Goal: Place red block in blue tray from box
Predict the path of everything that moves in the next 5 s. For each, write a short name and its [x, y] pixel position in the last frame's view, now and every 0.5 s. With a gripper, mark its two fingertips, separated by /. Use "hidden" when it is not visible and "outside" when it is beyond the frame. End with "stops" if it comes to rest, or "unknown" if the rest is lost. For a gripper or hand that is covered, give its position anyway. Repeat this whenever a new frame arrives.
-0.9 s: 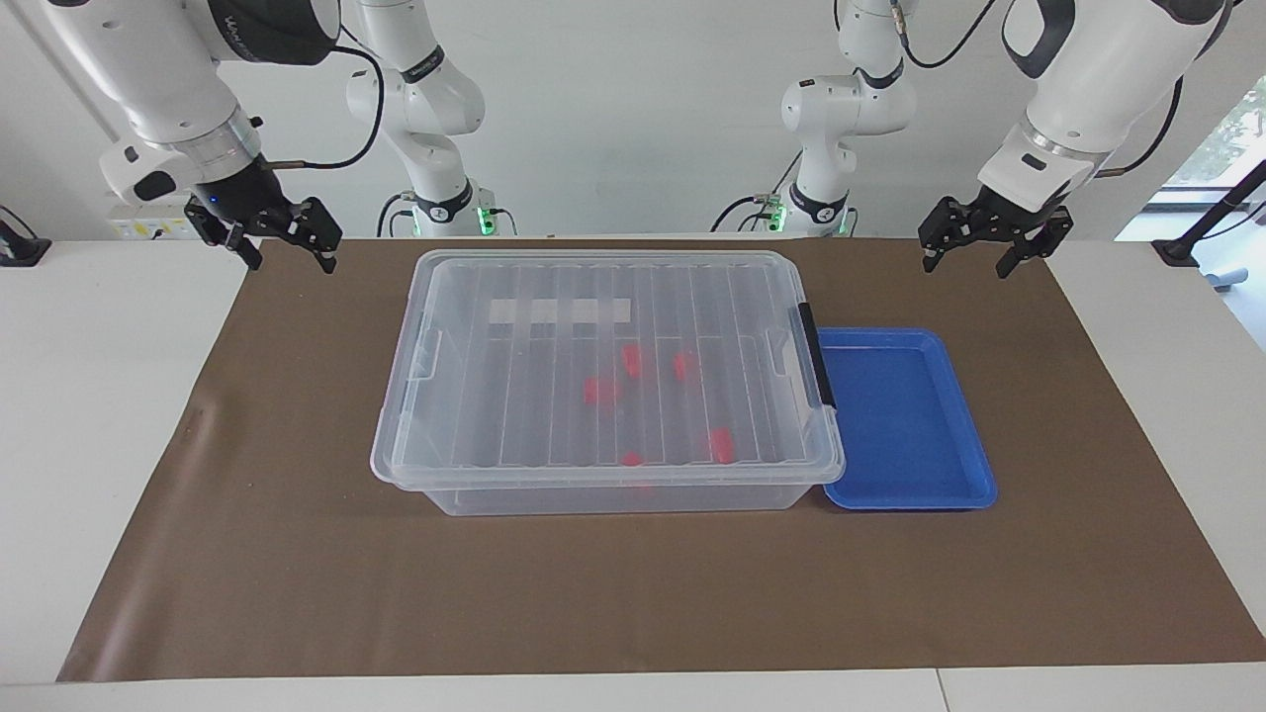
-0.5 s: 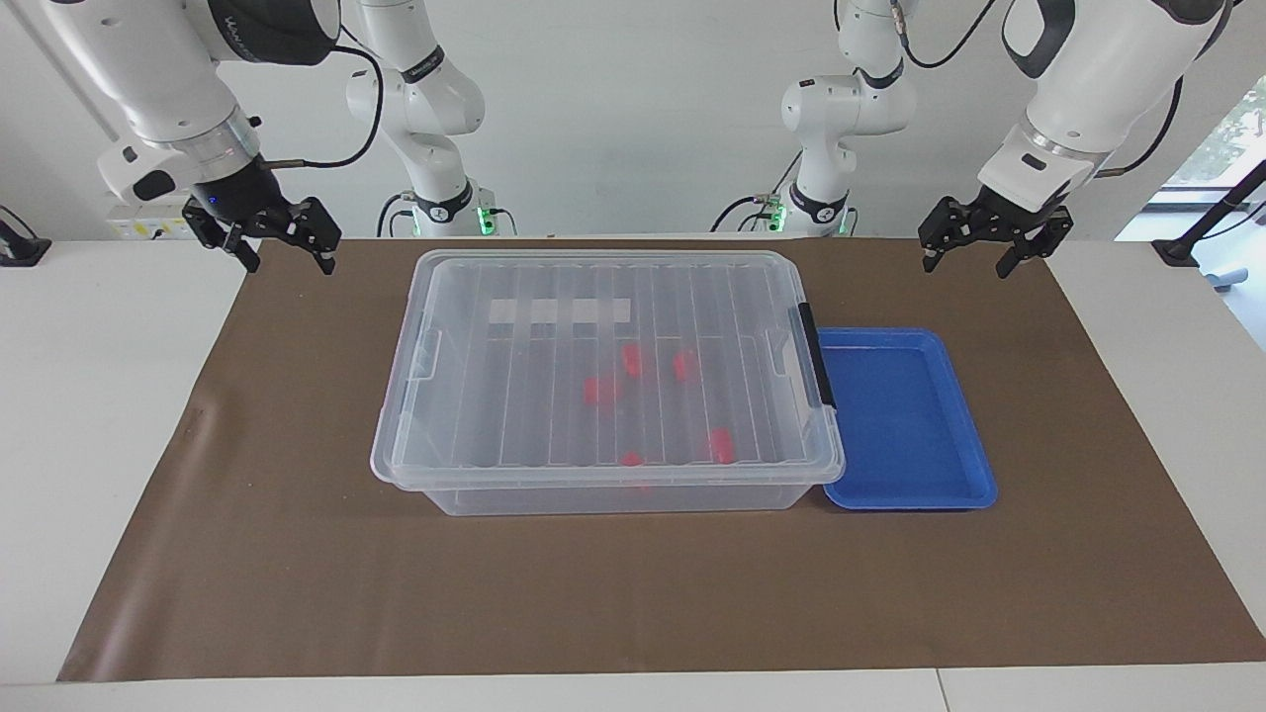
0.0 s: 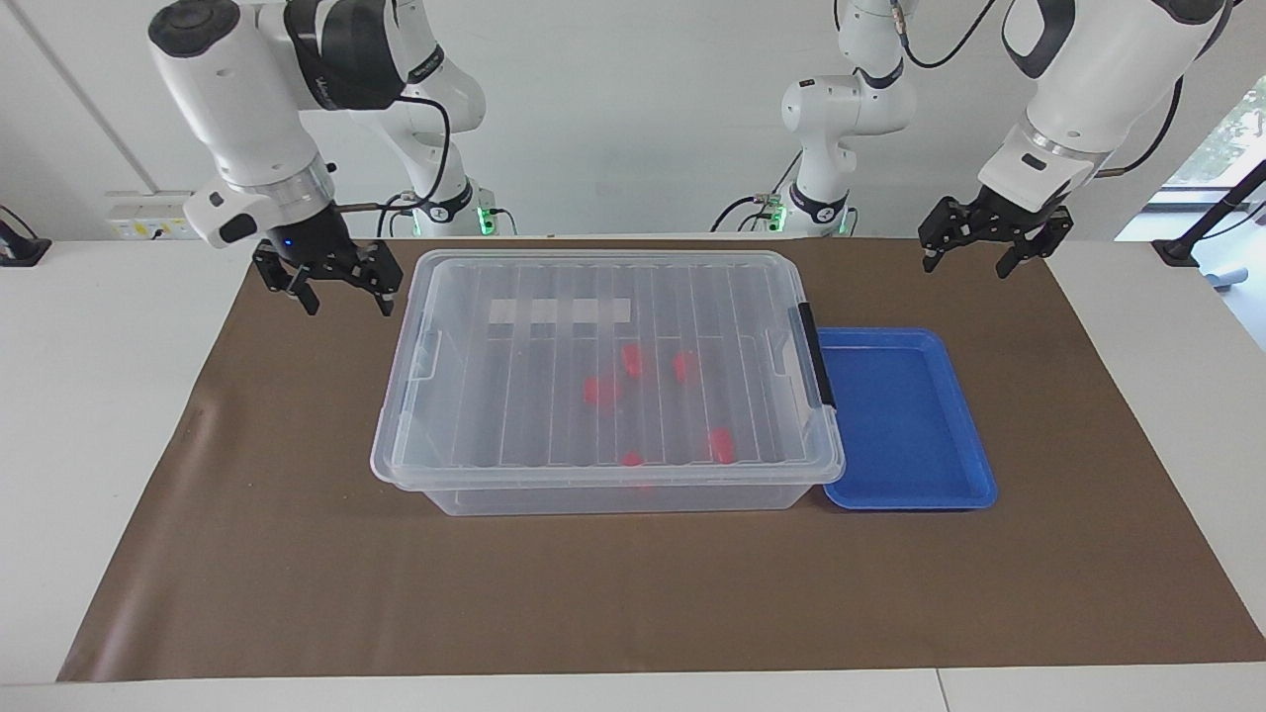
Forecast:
clear plastic lid: [605, 360] [605, 360] [605, 360] [595, 360] [558, 360] [512, 358] [474, 358] [451, 358] stops
robot's left gripper: [935, 264]/[1004, 268] [935, 264]/[1004, 268] [935, 264]/[1004, 268] [935, 264]/[1004, 268] [935, 264]/[1005, 268] [935, 264]/[1005, 268] [935, 264]/[1004, 268] [924, 265]/[994, 271] [798, 301]/[864, 308] [711, 372]/[769, 376] [699, 416]/[753, 419]
robot's right gripper: [317, 310]/[386, 311] [351, 349]/[417, 350] [362, 366]/[424, 367] [349, 367]/[411, 368] [300, 370]/[362, 368] [249, 368]/[313, 363] [205, 363]/[271, 356] [180, 358]/[247, 351] [154, 355]/[224, 350] [146, 349]/[217, 342] [210, 327]/[284, 318]

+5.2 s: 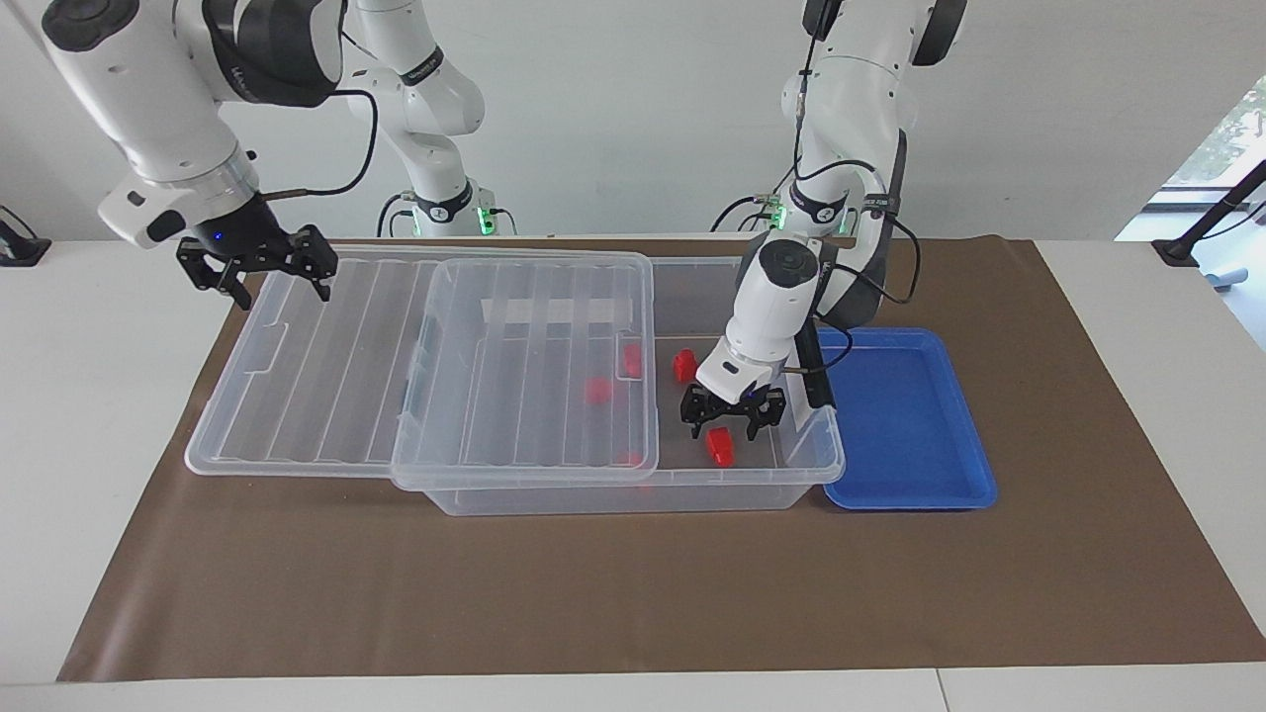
clear plastic lid: [443, 358] [443, 358] [443, 358] [443, 358] [443, 358] [447, 358] [486, 360] [547, 360] [583, 360] [599, 360] [601, 360]
red block: [720, 445] [724, 447] [737, 425] [804, 348] [888, 367] [901, 417] [893, 427] stops
robot's left gripper: [698, 434]/[750, 435] [711, 448]/[736, 448] [723, 431]/[742, 429] [791, 345]/[813, 343] [880, 367]/[902, 367] [894, 418]/[915, 419] [885, 426]/[910, 427] [879, 415]/[935, 418] [898, 369]/[961, 373] [921, 317]/[991, 323] [930, 297]/[1000, 301]
robot's right gripper: [249, 303]/[323, 296] [294, 277]/[366, 274] [295, 279]/[367, 275] [280, 300]/[323, 297] [208, 337]/[209, 336] [216, 364]/[216, 364] [265, 374]/[266, 374] [333, 379]/[334, 379] [365, 378]/[366, 378] [383, 375]/[383, 375] [382, 370]/[382, 370]

